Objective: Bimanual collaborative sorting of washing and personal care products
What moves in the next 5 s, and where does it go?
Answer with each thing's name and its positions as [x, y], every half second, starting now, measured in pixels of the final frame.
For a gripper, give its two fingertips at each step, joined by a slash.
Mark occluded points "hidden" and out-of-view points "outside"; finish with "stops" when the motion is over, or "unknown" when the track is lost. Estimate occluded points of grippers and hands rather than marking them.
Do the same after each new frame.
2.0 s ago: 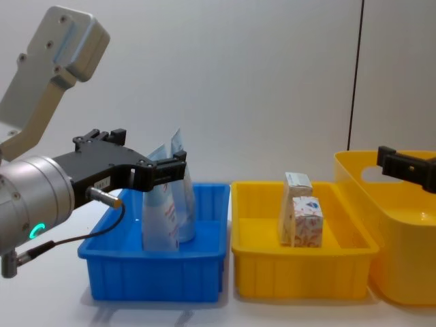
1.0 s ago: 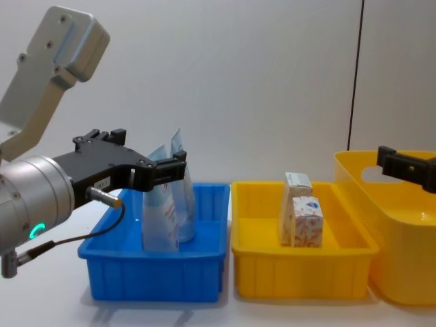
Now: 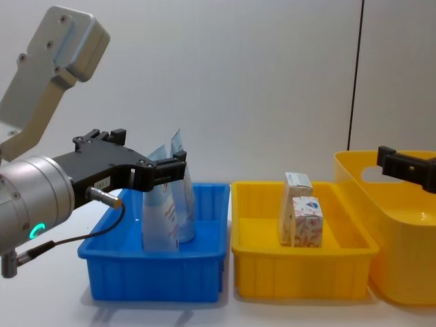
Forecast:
light blue face wash tube: [160, 206] [160, 206] [160, 206] [160, 206] [161, 206] [163, 205] [171, 205] [175, 197] [178, 160] [194, 111] [229, 89]
left gripper: [121, 136]/[181, 166] [121, 143]/[182, 168] [114, 166]/[174, 180] [117, 179]/[171, 186] [130, 186]/[183, 191] [148, 194]/[196, 198] [176, 199]/[193, 202] [182, 192]/[190, 195] [186, 151]/[193, 153] [201, 101]/[209, 101] [236, 79]/[245, 77]

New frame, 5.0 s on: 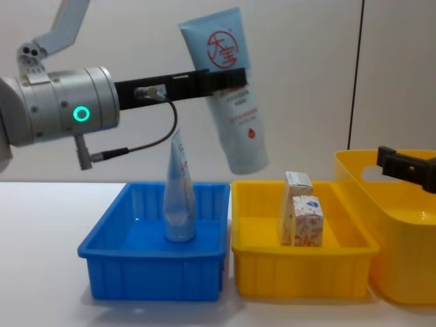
light blue face wash tube: [229, 89] [268, 119] [282, 130] [285, 133] [288, 134] [288, 135] [288, 135] [288, 135] [290, 136] [295, 138] [336, 115]
left gripper: [236, 79]/[245, 77] [276, 105]/[285, 104] [292, 114]/[300, 114] [294, 116]/[303, 116] [296, 118]/[305, 117] [297, 119]/[306, 118] [297, 119]/[306, 118] [297, 119]/[306, 118] [295, 120]/[308, 118] [284, 123]/[315, 114] [281, 125]/[318, 112]
right gripper: [383, 159]/[435, 154] [383, 159]/[435, 154] [373, 152]/[432, 140] [356, 173]/[411, 155] [335, 186]/[387, 159] [303, 188]/[355, 154] [277, 199]/[329, 165] [270, 197]/[318, 171] [274, 192]/[303, 174] [282, 188]/[305, 172] [325, 162]/[347, 148]

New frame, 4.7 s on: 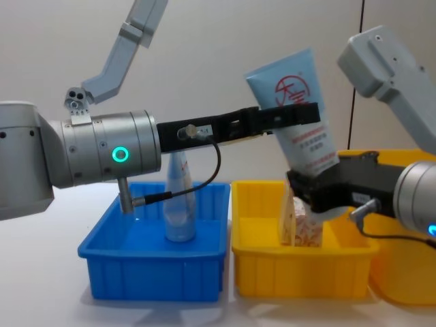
light blue face wash tube: [301, 134] [360, 103] [418, 72] [432, 71] [434, 69] hidden hidden hidden hidden hidden hidden
right gripper: [292, 181]/[314, 165] [347, 150]/[369, 137] [403, 118]/[424, 109] outside outside outside outside [432, 162]/[435, 162] [432, 145]/[435, 145] [431, 115]/[435, 115] [427, 116]/[435, 116]

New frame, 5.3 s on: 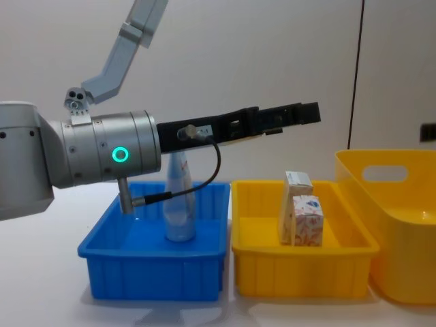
left gripper: [281, 125]/[318, 112] [281, 125]/[318, 112] [256, 143]/[300, 139] [227, 158]/[275, 163] [193, 162]/[244, 175] [157, 154]/[212, 176] [124, 138]/[184, 166] [121, 136]/[181, 164] stops
right gripper: [422, 133]/[435, 133] [405, 182]/[435, 182] [396, 197]/[435, 188] [387, 197]/[431, 188] [380, 187]/[434, 176] [377, 175]/[435, 163] [381, 162]/[435, 156] [383, 159]/[435, 154] [383, 159]/[435, 154] [382, 160]/[435, 154] [373, 168]/[430, 161]

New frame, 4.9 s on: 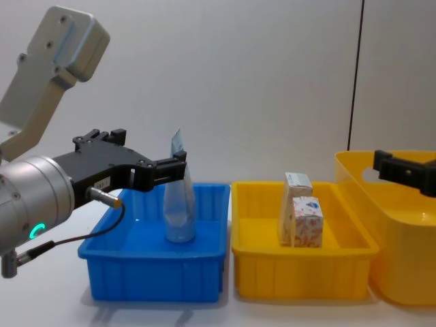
pink floral soap box: [307, 230] [307, 230] [307, 230] [307, 230] [307, 230] [306, 229] [304, 229] [301, 223] [295, 213] [292, 194] [327, 131]
right gripper: [379, 163]/[435, 156] [348, 190]/[407, 178] [325, 205]/[386, 196] [301, 210]/[361, 202] [287, 217]/[346, 209] [279, 221]/[334, 214] [271, 225]/[321, 218] [270, 219]/[314, 213] [275, 207]/[311, 201] [280, 185]/[311, 181] [317, 120]/[345, 117]

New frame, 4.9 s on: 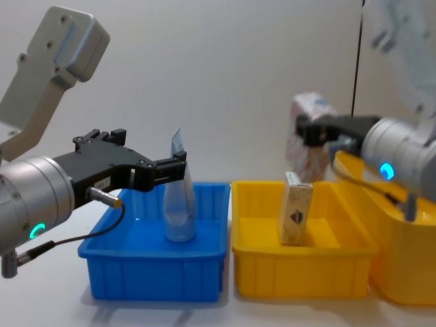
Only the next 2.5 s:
pink floral soap box: [311, 138] [393, 103] hidden [431, 157] [423, 201] [405, 229]
right gripper: [300, 127]/[330, 124] [388, 90]/[405, 89] outside [433, 138]/[435, 138] [420, 149]/[435, 149] [403, 158]/[435, 156]

